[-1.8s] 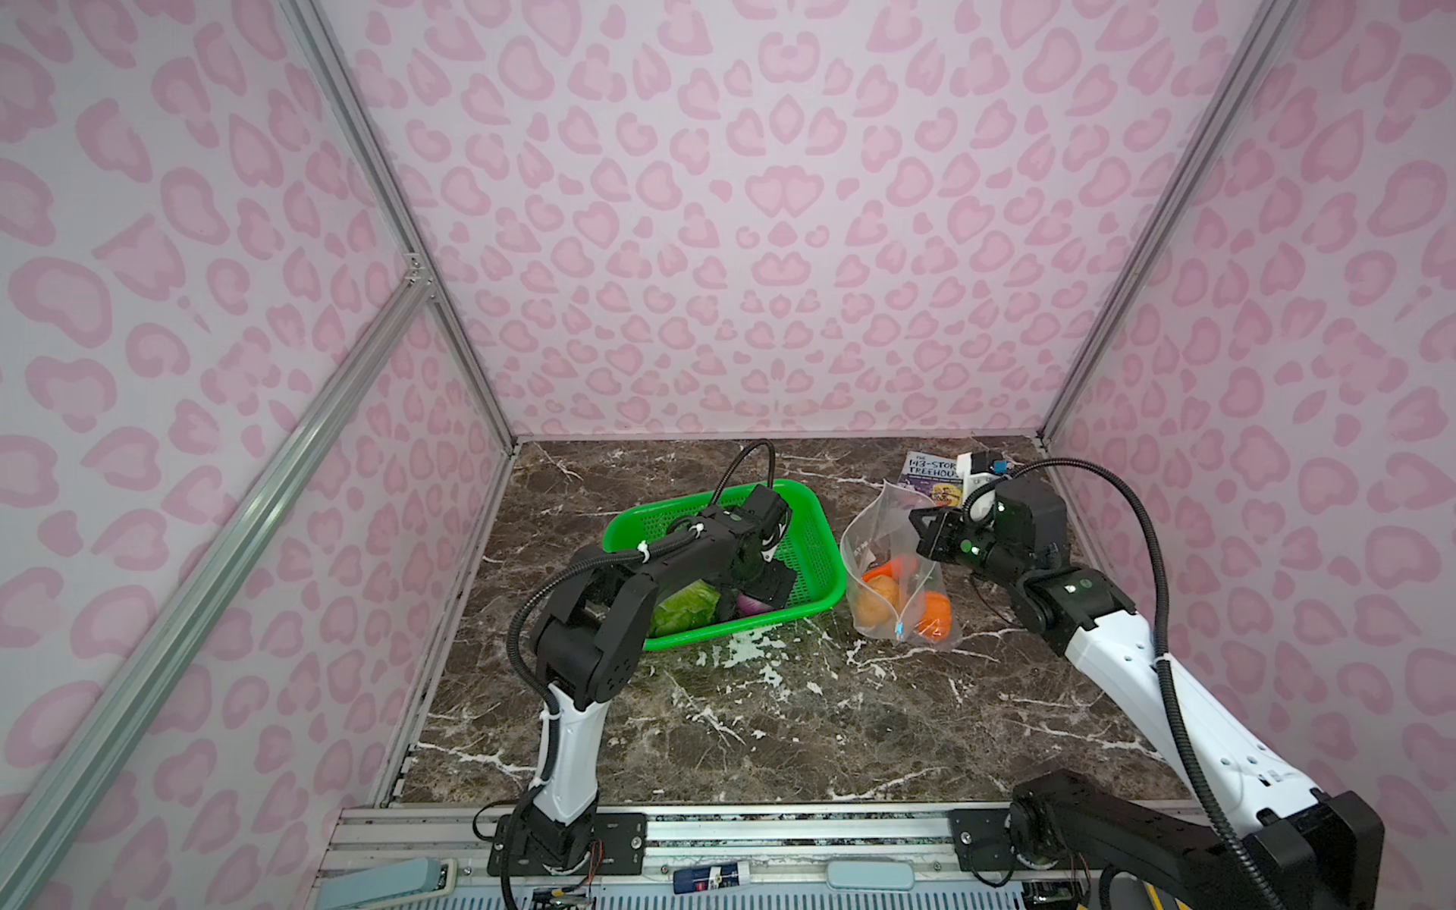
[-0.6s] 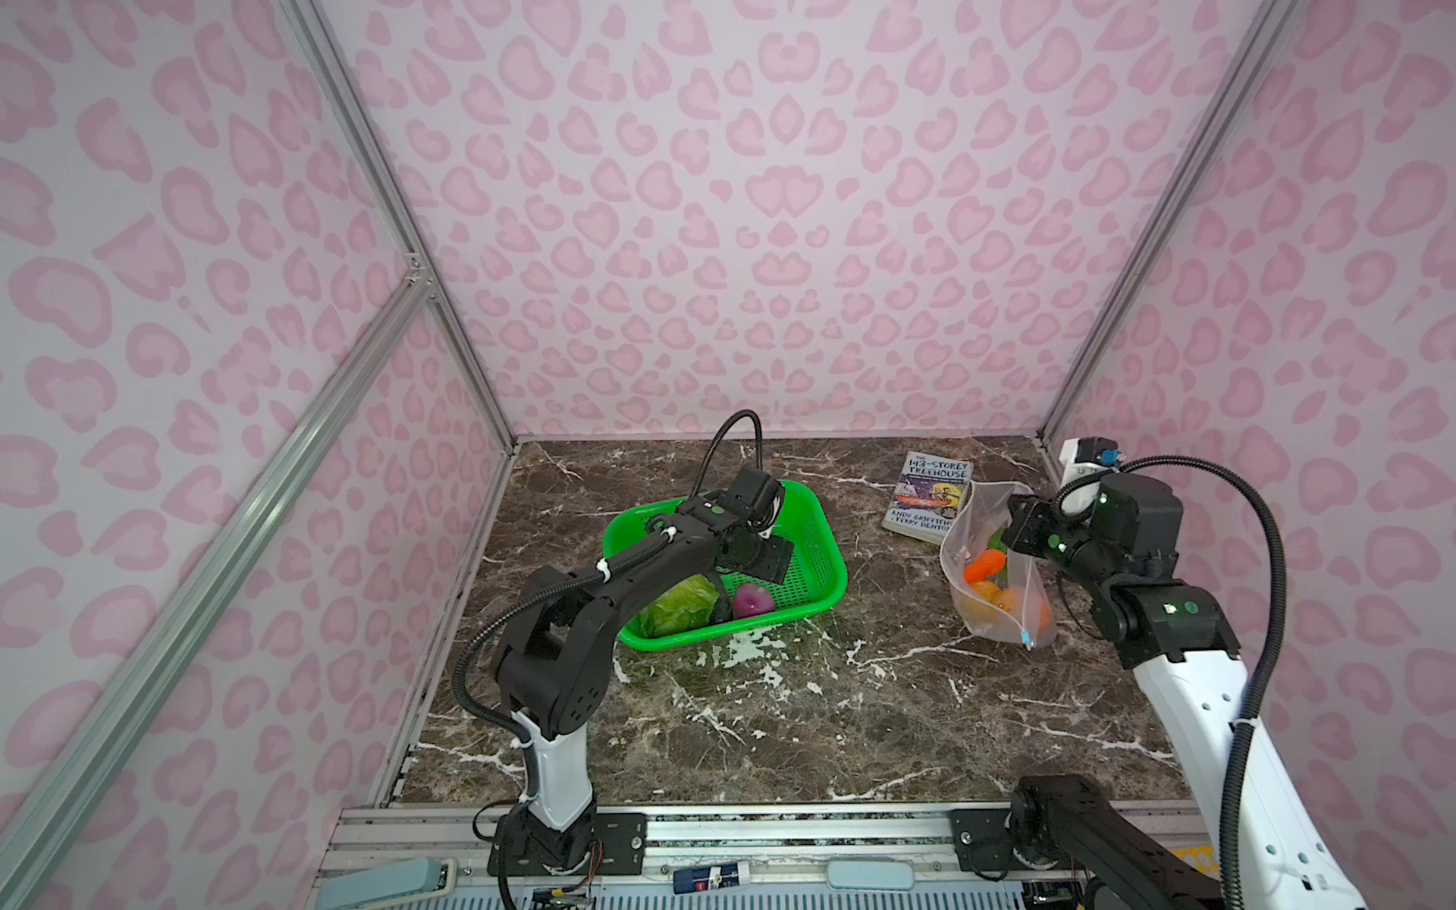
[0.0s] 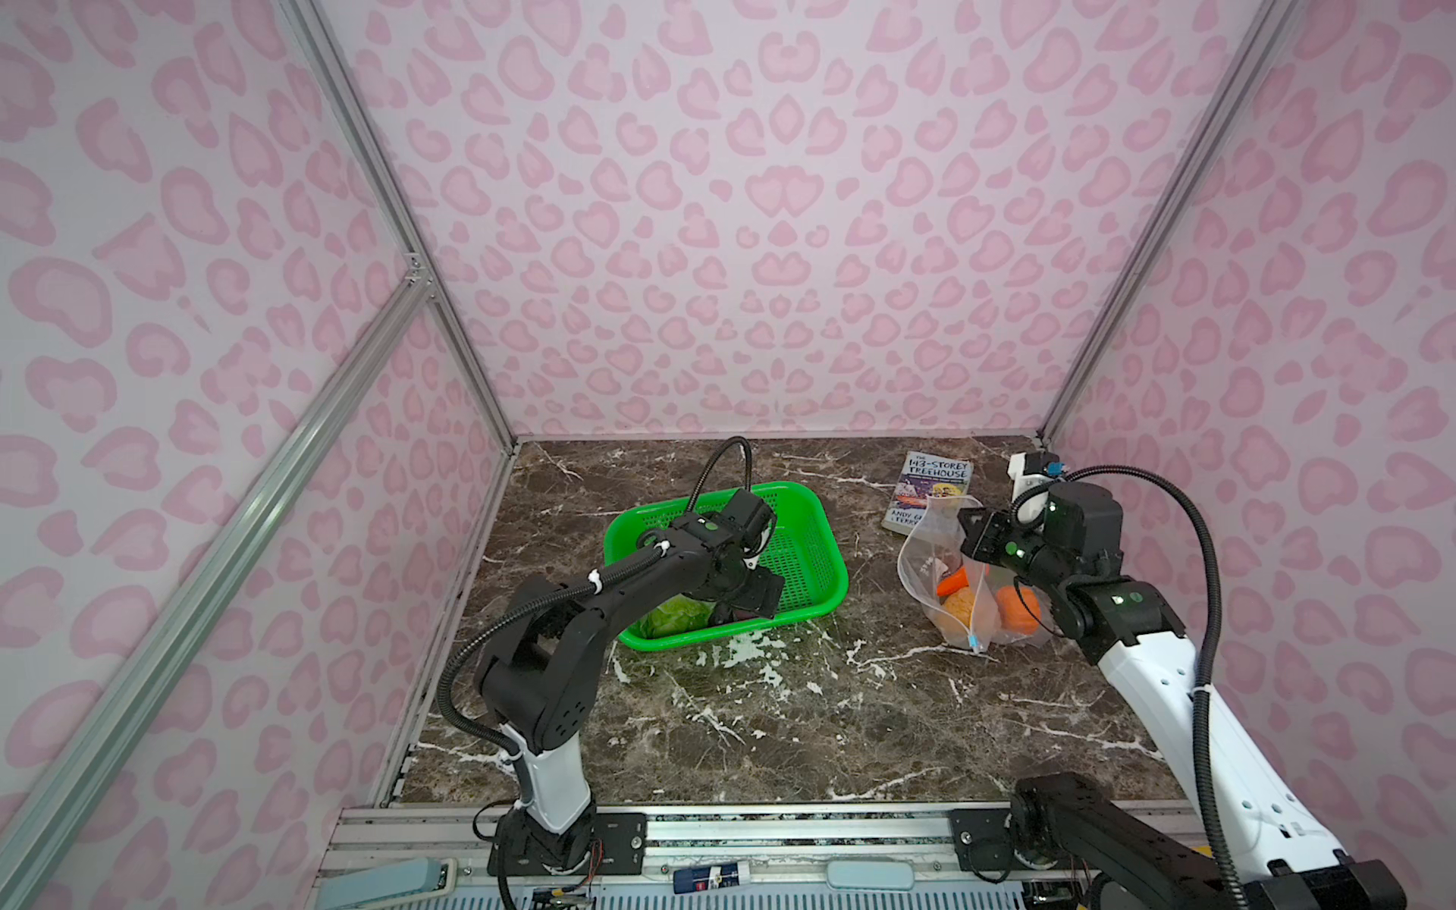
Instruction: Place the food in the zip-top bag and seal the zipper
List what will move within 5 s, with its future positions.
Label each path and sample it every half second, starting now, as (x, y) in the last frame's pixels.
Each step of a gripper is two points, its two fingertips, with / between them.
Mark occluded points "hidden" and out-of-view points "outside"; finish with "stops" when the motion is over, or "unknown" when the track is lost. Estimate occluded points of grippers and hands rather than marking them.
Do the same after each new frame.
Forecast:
clear zip-top bag: (967, 578) (969, 578) (971, 580) (971, 580) (971, 580) (962, 580) (939, 580) stops
purple onion: (758, 601) (780, 603) hidden hidden hidden hidden (826, 544) (881, 556) (895, 568) (888, 580) (892, 591)
robot's left gripper: (725, 593)/(774, 607) (763, 596)/(810, 609) (760, 588)/(812, 603) (772, 612)/(821, 620) (782, 621)/(821, 627) (777, 592)/(808, 596) (802, 548)/(832, 555) (881, 559)/(908, 572) (883, 568)/(913, 577) (858, 581)/(890, 588) (853, 575)/(900, 585)
robot's right gripper: (959, 513)/(961, 513) (964, 511)/(966, 512) (967, 516)/(969, 517) (967, 516)/(969, 517) (969, 515)/(971, 516) (957, 520)/(959, 520) (913, 518)/(915, 518) (920, 515)/(921, 515) (920, 524)/(922, 525) (916, 530)/(917, 531) (908, 523)/(909, 523)

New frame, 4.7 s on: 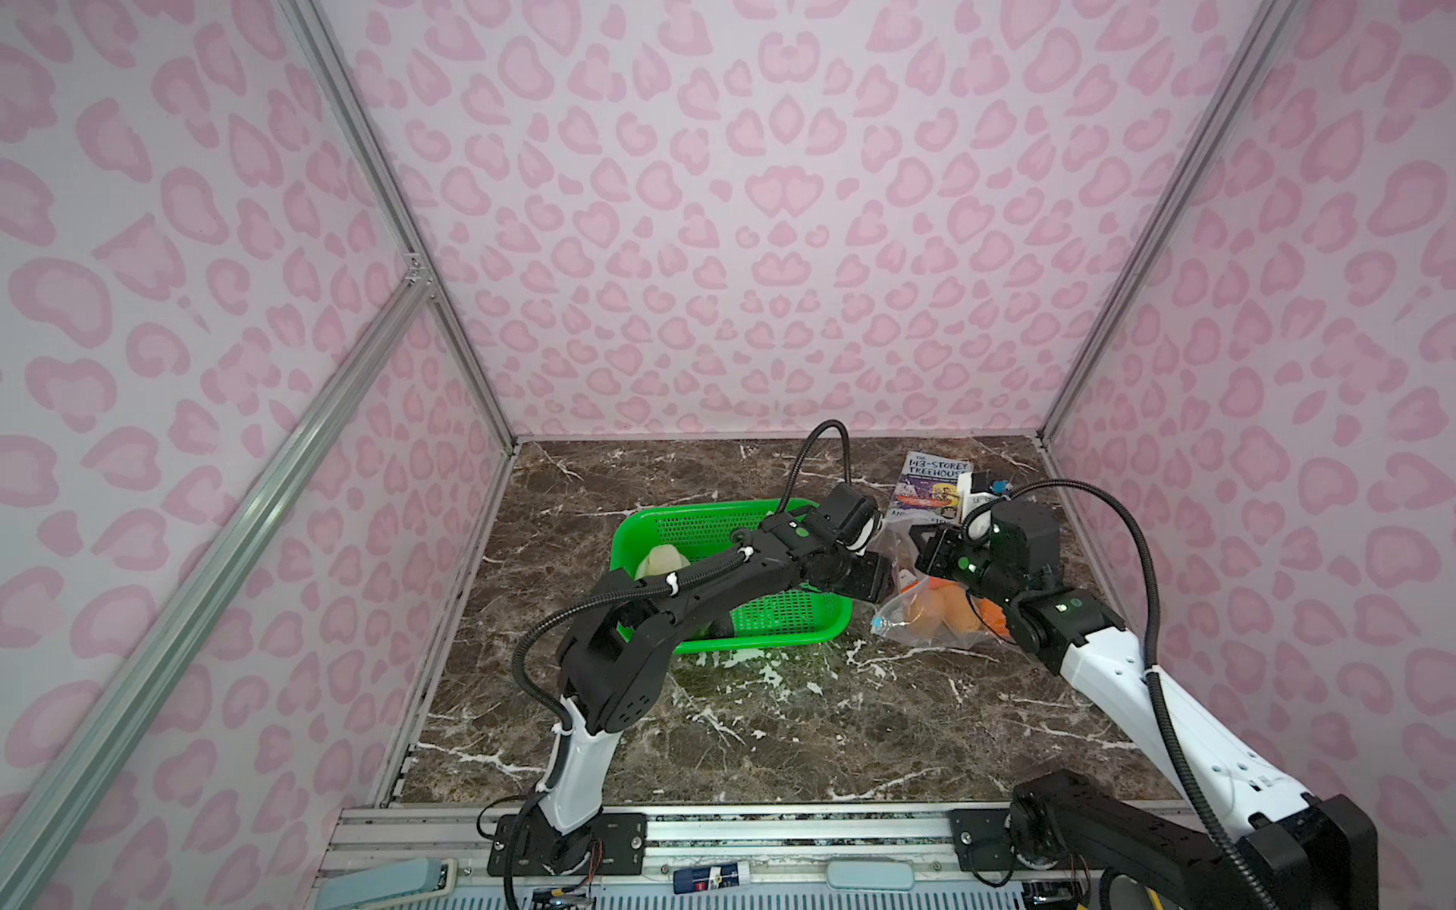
purple onion: (885, 585) (896, 596) (908, 607) stops
robot's left gripper: (856, 581)/(890, 588) (850, 569)/(903, 580) (839, 534)/(893, 548) (766, 514)/(822, 522) (679, 556)/(736, 550) (711, 583)/(767, 586) (702, 607)/(757, 614) (701, 613)/(755, 622) (714, 603)/(765, 612) (724, 607)/(752, 612) (731, 587)/(747, 589)
robot's right gripper: (912, 529)/(913, 529) (908, 522)/(910, 522) (922, 517)/(924, 517) (940, 514)/(942, 515) (940, 522)/(942, 523) (936, 528)/(938, 529) (936, 532)/(938, 533) (940, 532)/(942, 533) stops

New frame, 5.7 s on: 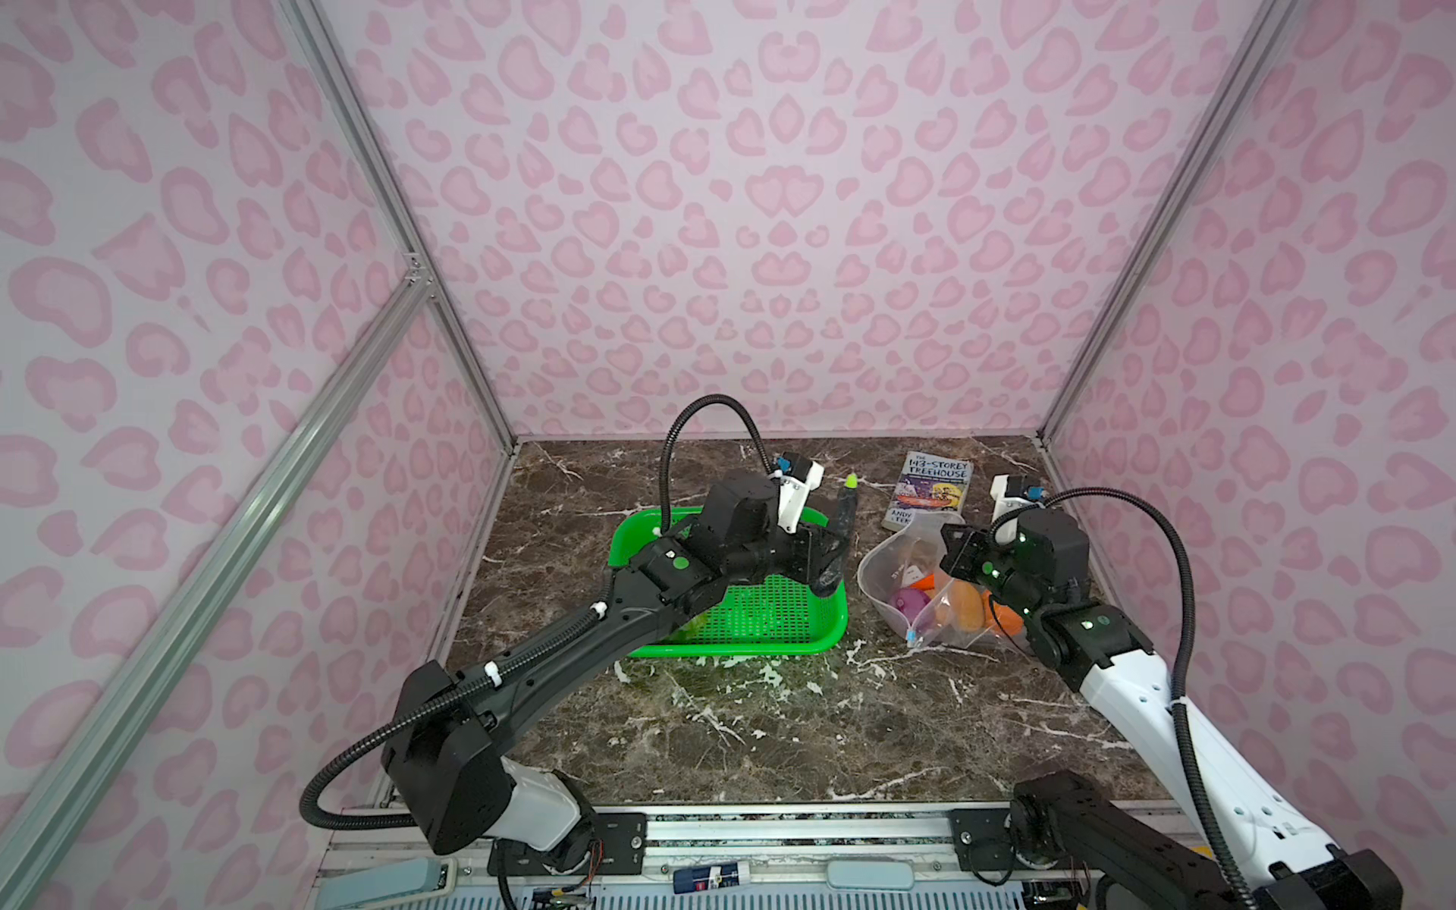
clear zip-top bag: (940, 582) (942, 582) (942, 582) (941, 582) (934, 577) (928, 571) (927, 571) (922, 574) (926, 572) (937, 554) (949, 536)
dark eggplant: (835, 535) (898, 568) (892, 590) (895, 565) (898, 558) (895, 564) (897, 574) (899, 578) (904, 579) (929, 571) (955, 563)
orange carrot: (928, 582) (931, 582) (930, 583) (928, 587) hidden hidden hidden hidden (926, 573) (926, 549) (926, 526)
orange fruit: (1006, 614) (1006, 614) (1005, 615) (1000, 617) (993, 620) (987, 616) (985, 612) (985, 610) (980, 606) (952, 587) (925, 568)
yellow-orange potato: (962, 605) (962, 605) (962, 605) (961, 607) (954, 606) (946, 600) (946, 596) (946, 596) (944, 592) (930, 572) (917, 552)
robot's left gripper: (833, 538)/(847, 543) (899, 570)/(912, 577) (888, 595)/(901, 600) (893, 567)/(907, 568) (898, 553)/(912, 550) (895, 556)/(910, 554) (883, 575)/(911, 576) (818, 572)/(846, 571) (853, 561)/(862, 560) (863, 533)/(864, 532) (898, 485)/(900, 486)
robot's right gripper: (943, 527)/(946, 528) (946, 527)/(948, 528) (947, 527)/(949, 527) (928, 533)/(929, 534) (915, 545)/(917, 545) (910, 532)/(912, 533) (913, 528)/(915, 529) (913, 526)/(915, 526) (916, 528)/(917, 528) (952, 521)/(954, 522) (1028, 478)/(1031, 479)

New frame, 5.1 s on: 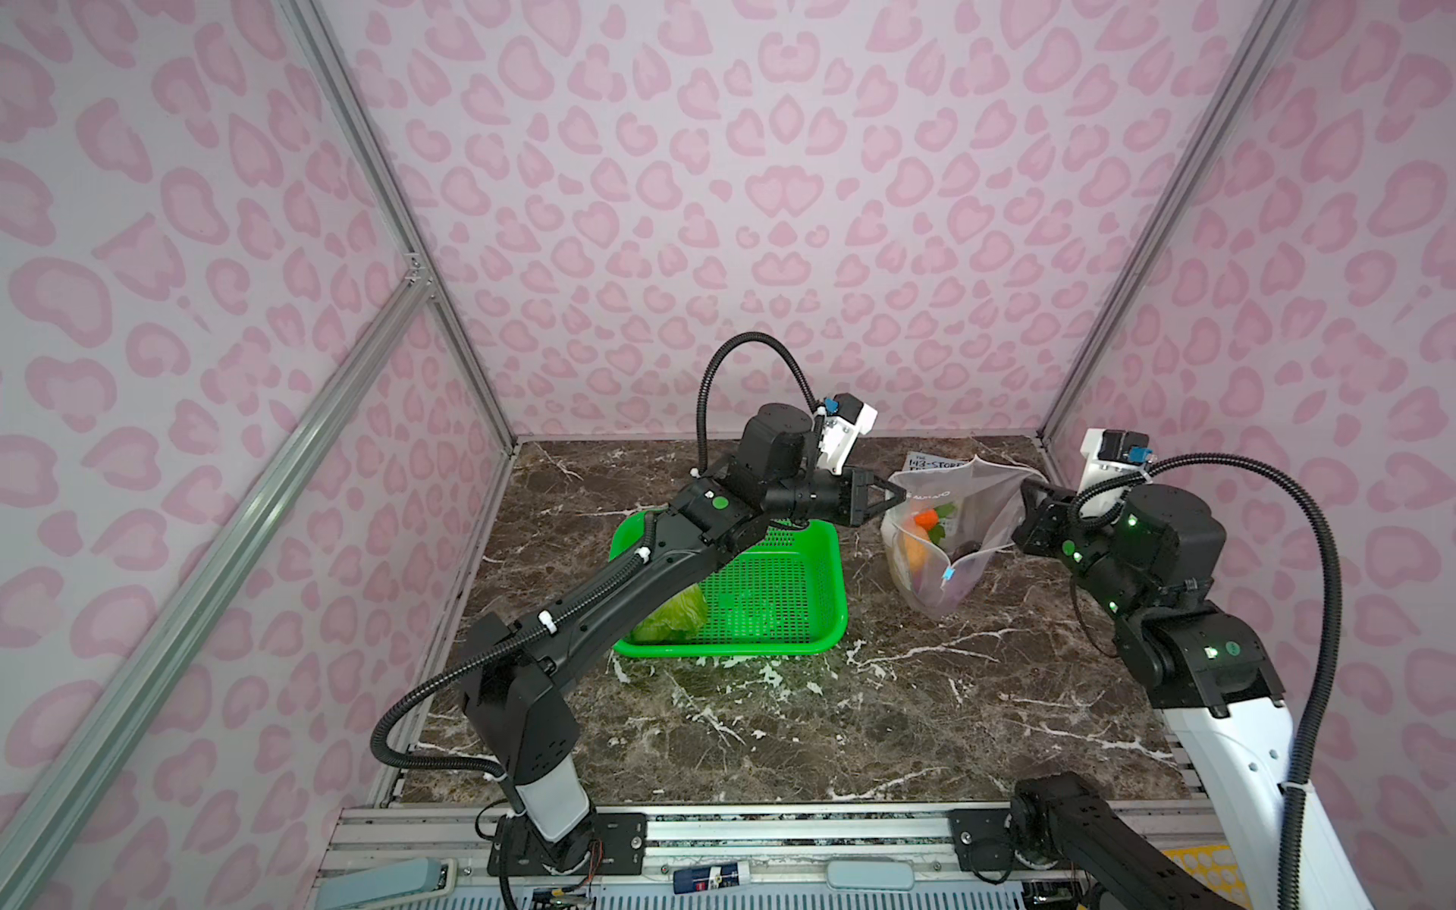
clear zip-top bag: (951, 532) (908, 558) (891, 558) stops
purple onion: (935, 591) (903, 620) (886, 623) stops
dark eggplant: (960, 562) (920, 591) (906, 596) stops
napa cabbage: (667, 594) (667, 594) (667, 594) (668, 597) (671, 604) (673, 610) (705, 607) stops
orange carrot: (926, 521) (877, 566) (864, 574) stops
orange fruit: (919, 564) (903, 612) stops
robot's left gripper: (902, 493)/(903, 493) (869, 528)/(870, 528) (760, 496)/(808, 494) (658, 527)/(714, 526) (640, 561)/(694, 560) (644, 593)/(696, 590) (681, 580)/(733, 577) (692, 574)/(744, 570) (678, 558)/(732, 555) (688, 566)/(742, 565) (684, 580)/(738, 584)
robot's right gripper: (1023, 482)/(1026, 483) (951, 510)/(954, 510) (925, 504)/(928, 504) stops

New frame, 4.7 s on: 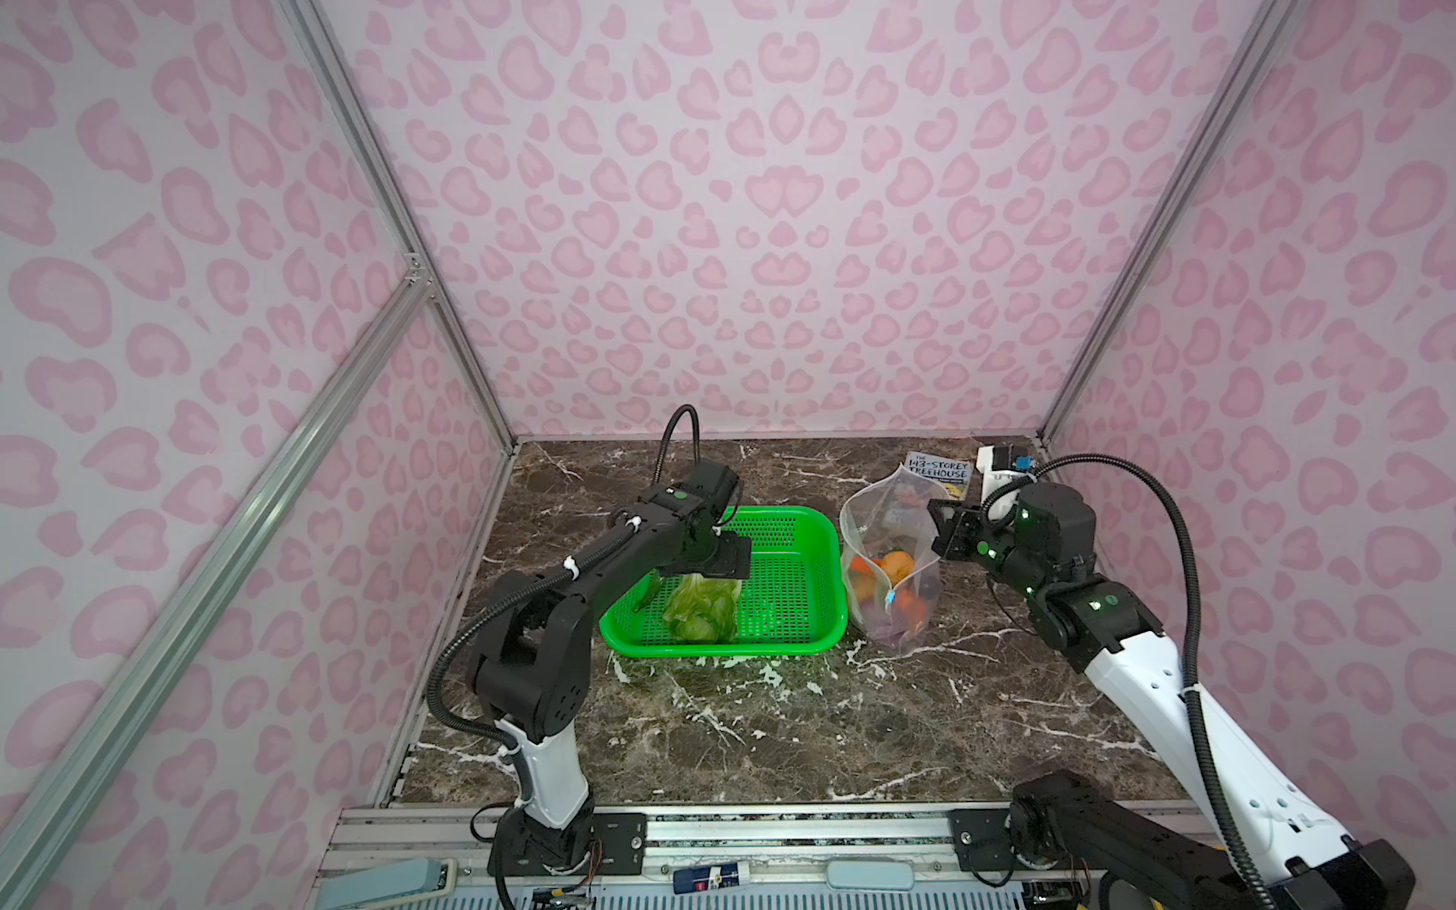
napa cabbage: (705, 598) (703, 602) (710, 574) (721, 534) (765, 500) (811, 488) (857, 476) (870, 470) (876, 482) (880, 500) (884, 505)
yellow-orange potato: (896, 566) (896, 566) (896, 566) (896, 565) (896, 565) (895, 565) (894, 566) (896, 568) (900, 574) (906, 577) (931, 580)
robot's left gripper: (687, 568)/(741, 570) (685, 583)/(739, 588) (690, 589)/(731, 595) (701, 542)/(732, 543) (778, 478)/(803, 482) (850, 462)/(871, 465) (865, 463)/(889, 461) (863, 462)/(889, 457) (866, 471)/(893, 464) (865, 492)/(894, 486) (864, 495)/(893, 490)

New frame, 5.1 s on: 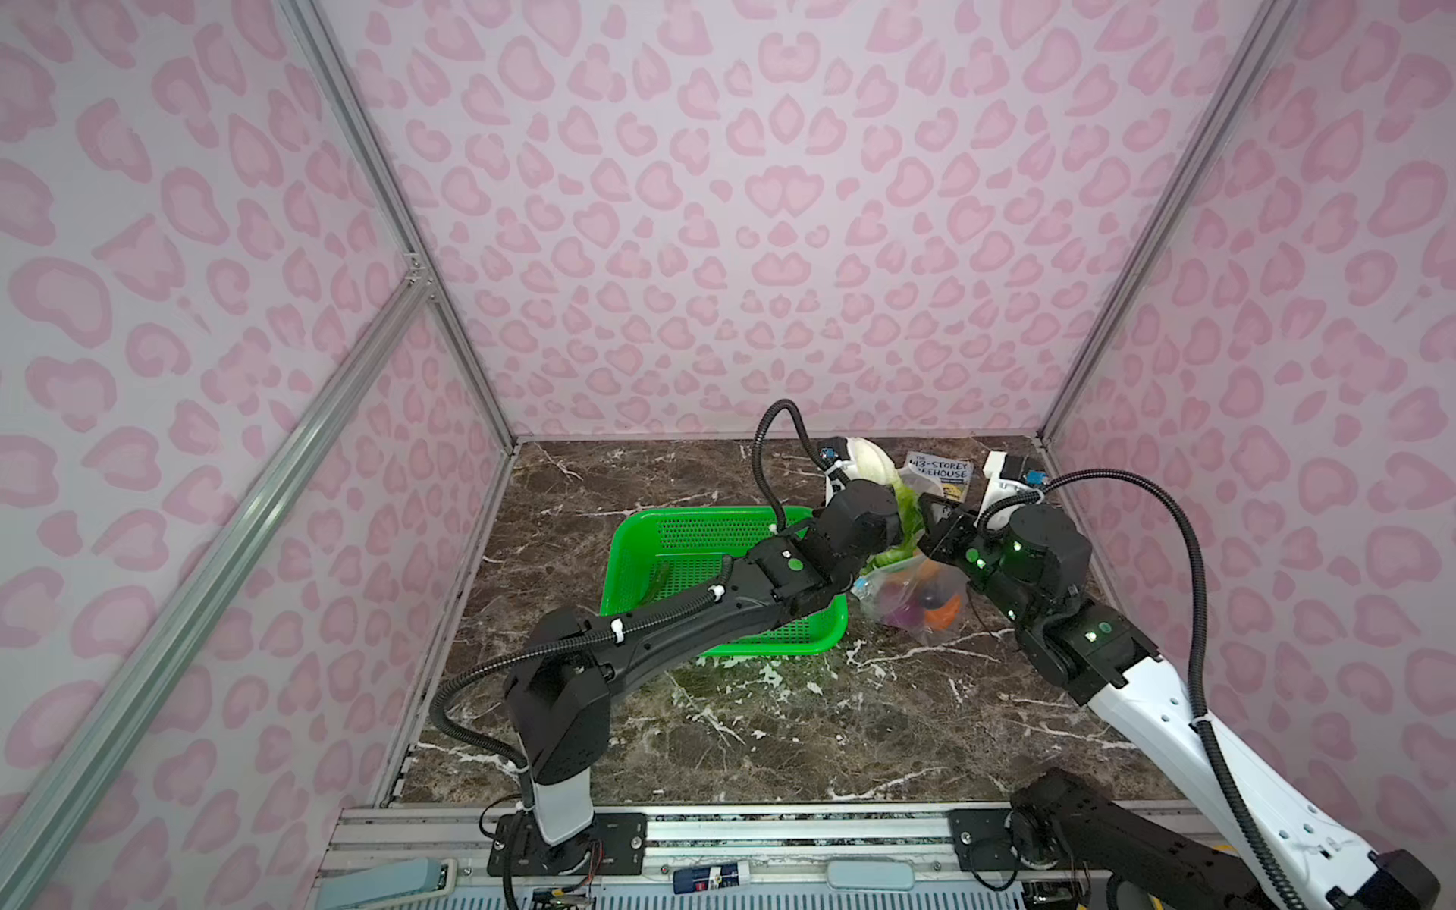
napa cabbage: (885, 505) (885, 505) (893, 502) (901, 512) (912, 523) (915, 531) (916, 540) (916, 544) (913, 546) stops
robot's left gripper: (864, 494)/(893, 489) (861, 491)/(890, 488) (878, 485)/(908, 481) (879, 494)/(909, 489) (883, 503)/(938, 499) (888, 505)/(944, 504) (896, 501)/(957, 505) (846, 490)/(896, 496) (866, 530)/(881, 533) (875, 519)/(877, 520) (823, 523)/(856, 526)
robot's right gripper: (920, 497)/(922, 497) (928, 490)/(929, 491) (921, 491)/(922, 492) (928, 488)/(929, 489) (940, 487)/(941, 488) (947, 488)/(948, 489) (956, 485)/(957, 486) (953, 489)/(954, 490) (946, 492)/(947, 493) (962, 481)/(964, 481) (933, 494)/(934, 495)

